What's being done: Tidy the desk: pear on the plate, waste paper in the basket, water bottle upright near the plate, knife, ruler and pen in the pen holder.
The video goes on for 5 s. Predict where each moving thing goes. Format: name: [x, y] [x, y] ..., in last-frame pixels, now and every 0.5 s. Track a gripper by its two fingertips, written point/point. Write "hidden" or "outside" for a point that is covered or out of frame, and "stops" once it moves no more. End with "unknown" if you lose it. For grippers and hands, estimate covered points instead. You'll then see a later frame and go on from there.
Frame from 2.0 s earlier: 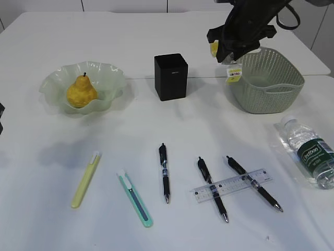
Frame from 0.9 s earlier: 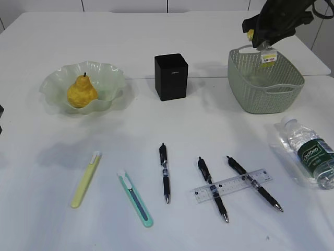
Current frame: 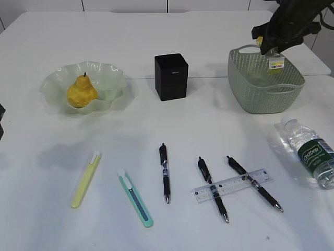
yellow and white waste paper: [271, 56] [261, 84] stops
robot's right gripper: [265, 51]/[279, 49] [266, 50]/[283, 48] [269, 54]/[286, 52] [280, 35]/[299, 34] [301, 6]/[330, 5] [304, 23]/[333, 22] [308, 45]/outside [309, 84]/outside [315, 86]/outside [297, 104]/[325, 101] [298, 112]/[325, 107]

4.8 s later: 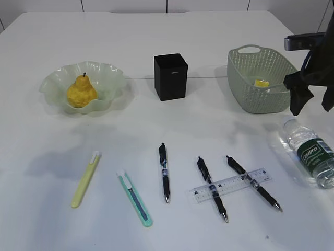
clear water bottle with green label: [312, 153] [312, 153] [312, 153] [311, 153] [311, 154] [311, 154] [311, 154] [311, 154] [311, 153] [311, 148] [311, 138]
robot's right gripper: [298, 112]/[325, 107] [297, 111]/[326, 108] [296, 119]/[326, 116] [292, 132]/[321, 128] [291, 142]/[319, 138] [291, 147]/[318, 143] [290, 149]/[317, 145] [293, 149]/[314, 146] [293, 149]/[313, 146] [291, 148]/[310, 145] [292, 133]/[312, 131]

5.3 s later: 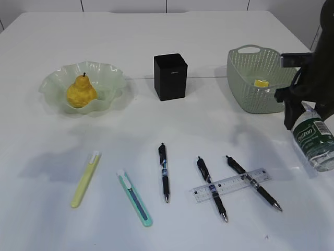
clear water bottle with green label: [311, 132] [312, 120] [297, 110] [290, 97] [271, 74] [255, 57] [228, 41] [205, 34] [185, 27] [179, 17] [176, 11]
robot's left gripper: outside outside outside outside outside outside outside outside outside outside/[5, 98] [5, 87]/[26, 92]
robot's right gripper: [292, 126]/[313, 125] [294, 114]/[316, 114] [276, 101]/[296, 103] [267, 88]/[284, 89] [250, 66]/[265, 67] [235, 49]/[247, 49] [212, 30]/[221, 28] [178, 23]/[188, 20] [167, 10]/[177, 10] outside outside

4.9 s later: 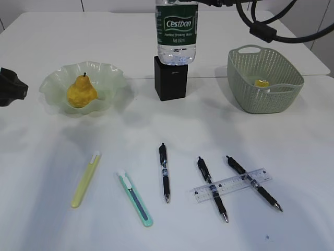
clear water bottle with green label: [176, 11] [176, 11] [176, 11] [176, 11] [176, 13] [175, 14] [175, 15] [172, 21] [161, 33] [152, 41] [149, 42]
robot's left gripper: outside/[22, 90] [28, 85]/[45, 91] [33, 73]/[49, 78] [56, 55]/[70, 58] [73, 74]/[82, 79] [69, 81]/[82, 87] [77, 82]/[97, 86] [105, 70]/[125, 74] [117, 64]/[137, 68] [121, 67]/[140, 68] [127, 64]/[145, 64]
robot's right gripper: outside outside outside outside outside outside outside outside [143, 16]/[150, 14] [136, 23]/[143, 22] [132, 21]/[140, 20]

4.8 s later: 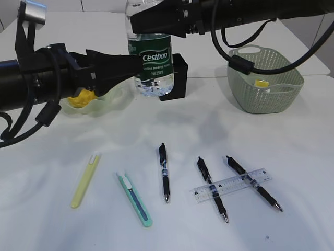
robot's left gripper: [123, 66]/[141, 66] [137, 59]/[155, 60] [136, 61]/[155, 62] [139, 65]/[159, 65] [143, 60]/[162, 60] [146, 57]/[165, 57] [147, 54]/[165, 54] [149, 54]/[165, 55] stops

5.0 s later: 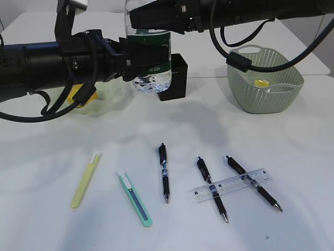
robot's right gripper: [132, 19]/[140, 19] [131, 19]/[140, 19] [130, 18]/[142, 20] [130, 21]/[143, 24] [132, 27]/[145, 30] [134, 33]/[147, 37] stops

